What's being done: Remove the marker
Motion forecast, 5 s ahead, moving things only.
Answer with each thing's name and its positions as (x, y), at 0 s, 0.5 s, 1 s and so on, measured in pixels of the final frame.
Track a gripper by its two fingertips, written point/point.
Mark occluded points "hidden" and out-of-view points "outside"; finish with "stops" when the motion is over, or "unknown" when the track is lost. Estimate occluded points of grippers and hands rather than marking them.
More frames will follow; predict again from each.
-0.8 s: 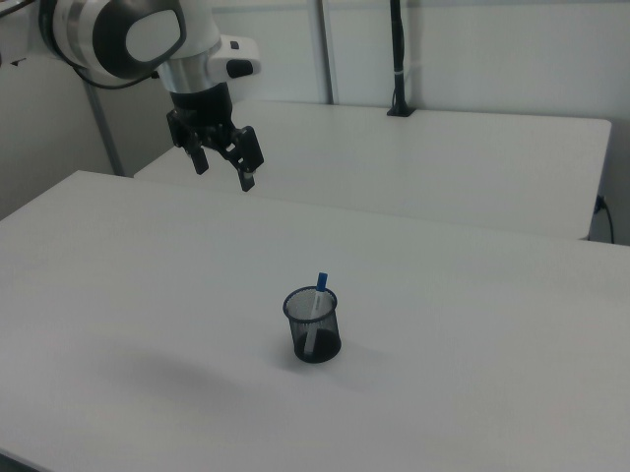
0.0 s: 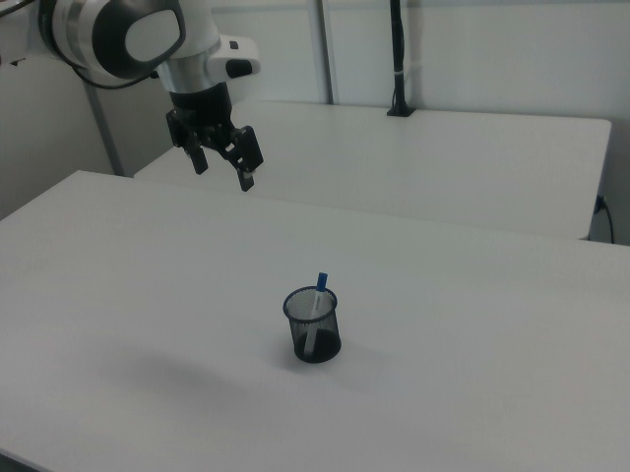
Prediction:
blue and white marker: (315, 315) (315, 315) (315, 315) (315, 315) (317, 316) (319, 317) (316, 300) (290, 281) (238, 278) (218, 294) (218, 320)
gripper: (248, 187)/(206, 173) (261, 189)/(215, 179) (308, 214)/(258, 213) (344, 254)/(298, 250) (348, 285)/(316, 280) (334, 283)/(326, 281) (333, 278)/(325, 276) (310, 218)/(302, 217) (253, 221)/(244, 220) (227, 274)/(220, 271) (239, 289)/(232, 287)

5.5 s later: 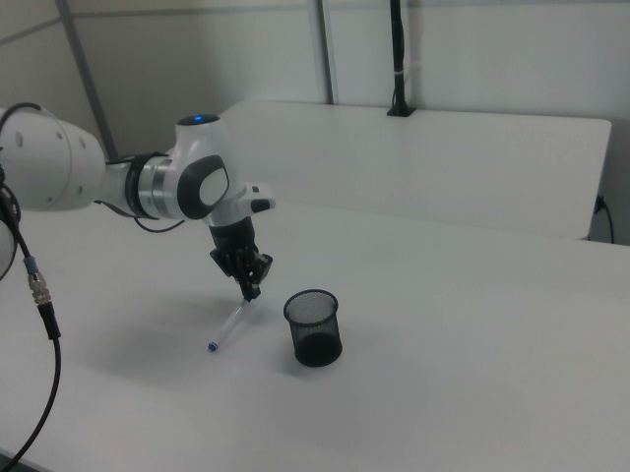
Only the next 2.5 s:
gripper: (256, 295)/(249, 293) (267, 304)/(245, 299) (267, 265)/(234, 257) (234, 222)/(200, 214) (221, 209)/(187, 196) (249, 198)/(206, 188)

